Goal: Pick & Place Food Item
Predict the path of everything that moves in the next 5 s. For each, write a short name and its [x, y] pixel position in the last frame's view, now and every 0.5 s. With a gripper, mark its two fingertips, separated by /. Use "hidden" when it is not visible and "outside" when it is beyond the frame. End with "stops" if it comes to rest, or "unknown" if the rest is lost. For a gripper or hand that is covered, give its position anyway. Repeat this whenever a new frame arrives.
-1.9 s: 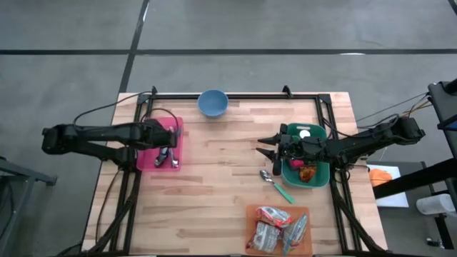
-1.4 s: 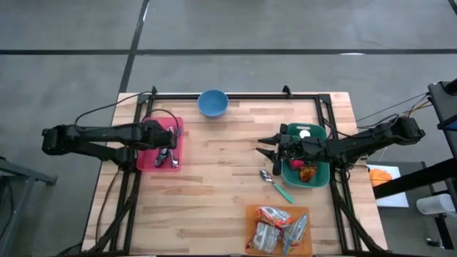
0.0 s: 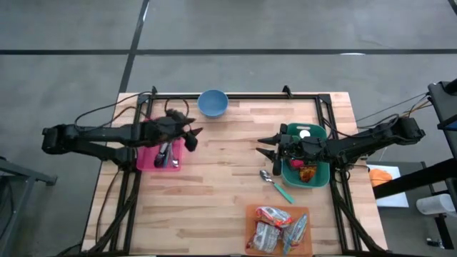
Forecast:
robot's left gripper: [194, 120]/[202, 128] [209, 131]/[209, 144] [208, 131]/[209, 144] [207, 133]/[208, 146] [207, 134]/[207, 147] stops
robot's right gripper: [256, 148]/[257, 141] [256, 148]/[257, 141] [256, 148]/[257, 141] [256, 148]/[257, 141] [256, 148]/[257, 141] [256, 148]/[257, 141] [265, 152]/[266, 145] [262, 161]/[261, 154] [259, 166]/[257, 160] [262, 172]/[261, 166] [262, 175]/[261, 170]

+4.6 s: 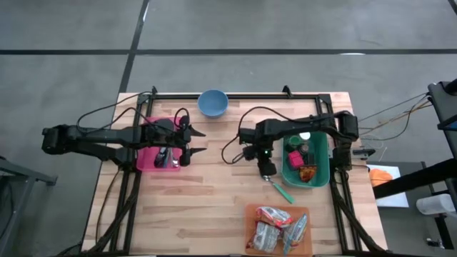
teal-handled spoon: [276, 186] [277, 187] [277, 187] [277, 188] [276, 189] [270, 184] [254, 171] [235, 155] [223, 148] [215, 146] [209, 145]
robot's right gripper: [262, 172]/[260, 167] [262, 176]/[261, 171] [263, 178]/[261, 173] [263, 178]/[262, 174] [262, 176]/[262, 176] [258, 172]/[258, 172] [243, 156]/[243, 156] [229, 139]/[229, 139] [222, 135]/[222, 135] [221, 137]/[221, 137] [220, 133]/[220, 133]

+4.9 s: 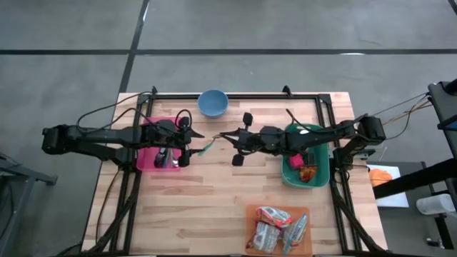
teal-handled spoon: [209, 145] [209, 144] [208, 143] [208, 143] [208, 143] [208, 143] [208, 143] [191, 143] [171, 142] [163, 144] [163, 146]
robot's left gripper: [204, 137]/[205, 150] [204, 137]/[205, 149] [205, 136]/[205, 149] [206, 138]/[206, 146] [206, 143]/[206, 144] [205, 143]/[205, 145] [205, 144]/[205, 146] [193, 130]/[194, 132] [165, 136]/[166, 137] [161, 148]/[162, 148] [157, 149]/[159, 149]
robot's right gripper: [220, 134]/[220, 134] [220, 132]/[220, 132] [219, 134]/[219, 134] [219, 133]/[219, 133] [219, 134]/[219, 134] [219, 135]/[219, 135] [216, 139]/[218, 129] [215, 140]/[219, 126] stops

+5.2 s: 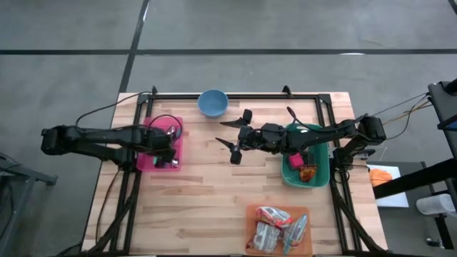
robot's left gripper: [159, 149]/[160, 149] [160, 149]/[161, 150] [160, 150]/[161, 150] [160, 150]/[161, 151] [158, 148]/[165, 152] [165, 143]/[173, 147] [190, 124]/[196, 132] [199, 129]/[200, 132] [181, 140]/[181, 140] [177, 151]/[177, 151] [181, 154]/[181, 154]

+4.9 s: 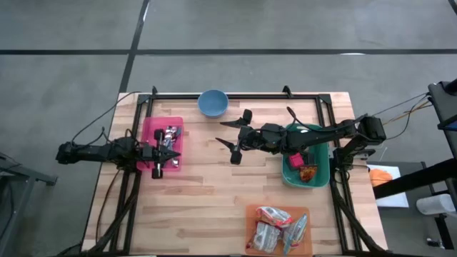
robot's right gripper: [216, 138]/[220, 124] [216, 138]/[220, 124] [216, 138]/[220, 126] [239, 154]/[238, 140] [284, 160]/[280, 146] [293, 161]/[289, 148] [293, 164]/[289, 151] stops

